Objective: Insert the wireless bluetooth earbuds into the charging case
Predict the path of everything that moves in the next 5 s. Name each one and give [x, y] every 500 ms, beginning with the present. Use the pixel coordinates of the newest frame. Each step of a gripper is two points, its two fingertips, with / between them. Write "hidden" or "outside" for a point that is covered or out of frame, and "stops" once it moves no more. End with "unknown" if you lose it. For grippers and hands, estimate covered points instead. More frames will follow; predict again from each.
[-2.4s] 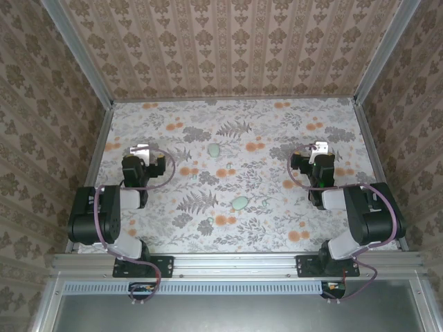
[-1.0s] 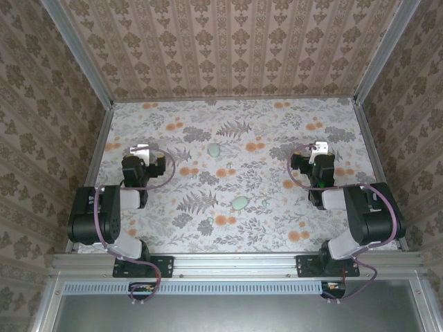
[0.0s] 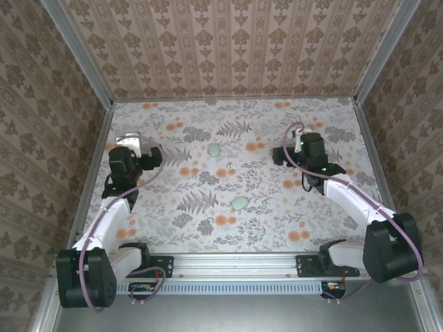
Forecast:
mint green oval charging case: [239, 203] [239, 203] [239, 203] [241, 203] [237, 190] [232, 184] [231, 183] [231, 183] [233, 180] [232, 172] [235, 163]
robot's left gripper: [131, 147]/[156, 146] [204, 178]/[220, 194] [229, 199]/[239, 220] [236, 200]/[243, 213] [235, 193]/[239, 200] [226, 179]/[231, 186] [230, 185]/[234, 192] [231, 183]/[234, 190] [215, 163]/[228, 176] [217, 159]/[228, 172] [228, 161]/[234, 173]
robot's right gripper: [278, 150]/[302, 149] [258, 183]/[281, 182] [263, 185]/[286, 186] [265, 187]/[289, 188] [263, 187]/[286, 189] [244, 183]/[261, 187] [233, 183]/[249, 186] [234, 180]/[237, 182] [232, 174]/[235, 176] [234, 167]/[236, 170] [240, 159]/[241, 163]

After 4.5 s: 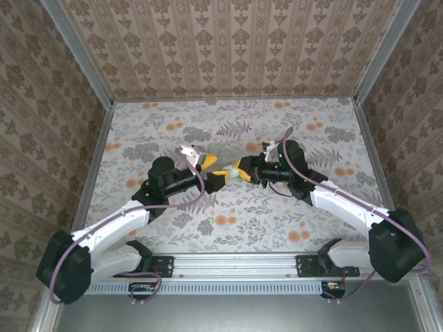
mint green oval charging case: [232, 172] [235, 163] [236, 163] [237, 163] [237, 163] [232, 162] [228, 170] [225, 174] [226, 174] [227, 177] [227, 178]
robot's left gripper: [217, 159]/[228, 172] [228, 161]/[234, 173] [235, 164]/[238, 169] [236, 162]/[240, 170] [237, 163]/[240, 171] [231, 164]/[233, 169] [224, 173]/[224, 179] [224, 176]/[224, 182] [224, 174]/[225, 179] [226, 178]/[226, 184] [226, 179]/[226, 185]
robot's right gripper: [234, 167]/[236, 170] [240, 159]/[241, 163] [241, 159]/[243, 163] [242, 159]/[243, 163] [242, 159]/[243, 163] [250, 153]/[257, 159] [242, 176]/[251, 163] [232, 182]/[239, 168] [234, 175]/[243, 163] [243, 160]/[255, 153] [231, 179]/[237, 165]

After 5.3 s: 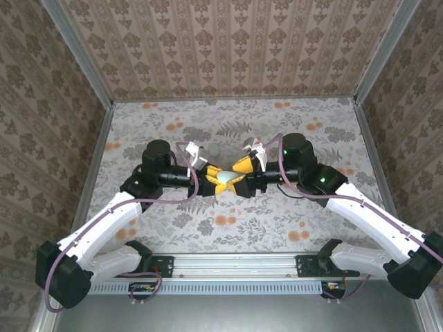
mint green oval charging case: [228, 178] [227, 177] [226, 175] [225, 174] [224, 172] [223, 170] [223, 169] [222, 169] [222, 171] [228, 178] [230, 177]
robot's left gripper: [226, 179]/[226, 185] [226, 176]/[226, 181] [225, 177]/[226, 182] [224, 176]/[224, 181] [223, 174]/[223, 179] [222, 174]/[223, 179] [222, 176]/[222, 181] [220, 173]/[220, 183] [215, 167]/[219, 185] [221, 170]/[221, 186] [228, 173]/[227, 189]
robot's right gripper: [228, 184]/[233, 169] [229, 177]/[237, 164] [232, 157]/[244, 149] [236, 155]/[247, 149] [231, 175]/[241, 165] [226, 168]/[238, 157] [225, 165]/[232, 158] [222, 165]/[224, 163] [224, 166]/[226, 163] [229, 172]/[230, 169] [230, 169]/[231, 167]

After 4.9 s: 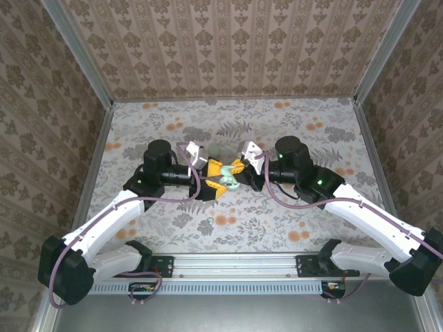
mint green oval charging case: [230, 178] [229, 174] [228, 171] [227, 171] [226, 171] [224, 169] [211, 163] [191, 155] [180, 152] [177, 152] [175, 152]
robot's left gripper: [227, 173]/[226, 189] [228, 173]/[228, 187] [228, 177]/[228, 185] [227, 173]/[227, 186] [226, 177]/[226, 183] [222, 175]/[223, 180] [207, 167]/[209, 171] [190, 163]/[194, 166] [175, 159]/[180, 161] stops
robot's right gripper: [230, 171]/[231, 168] [228, 167]/[230, 164] [228, 164]/[229, 162] [228, 165]/[229, 162] [227, 166]/[230, 160] [226, 170]/[232, 156] [236, 162]/[246, 153] [231, 201]/[240, 199] [198, 225]/[201, 223] [203, 232]/[205, 231] [212, 220]/[214, 219]

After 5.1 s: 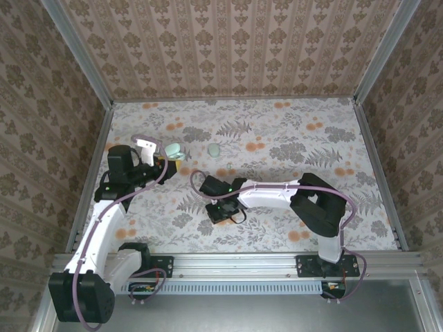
robot's right gripper: [214, 218]/[216, 217] [215, 207]/[219, 206] [209, 217]/[214, 215] [210, 215]/[211, 215] [219, 203]/[220, 203] [221, 202]/[224, 202] [216, 212]/[219, 212] [215, 209]/[220, 210] [220, 200]/[225, 201] [220, 200]/[226, 201] [221, 198]/[229, 200]

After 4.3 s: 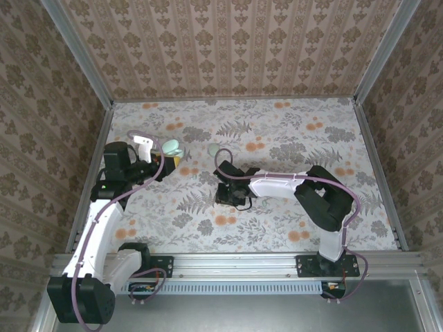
mint green oval charging case: [172, 149] [173, 149] [174, 149] [175, 149] [175, 149] [176, 149] [176, 150] [176, 150] [179, 151] [183, 153] [187, 155]
robot's right gripper: [220, 200]/[226, 201] [220, 199]/[227, 200] [222, 198]/[230, 200] [221, 196]/[227, 198] [220, 194]/[227, 197] [219, 201]/[225, 204] [219, 200]/[224, 203] [221, 197]/[225, 199] [222, 192]/[227, 195] [222, 191]/[228, 194] [226, 192]/[228, 193]

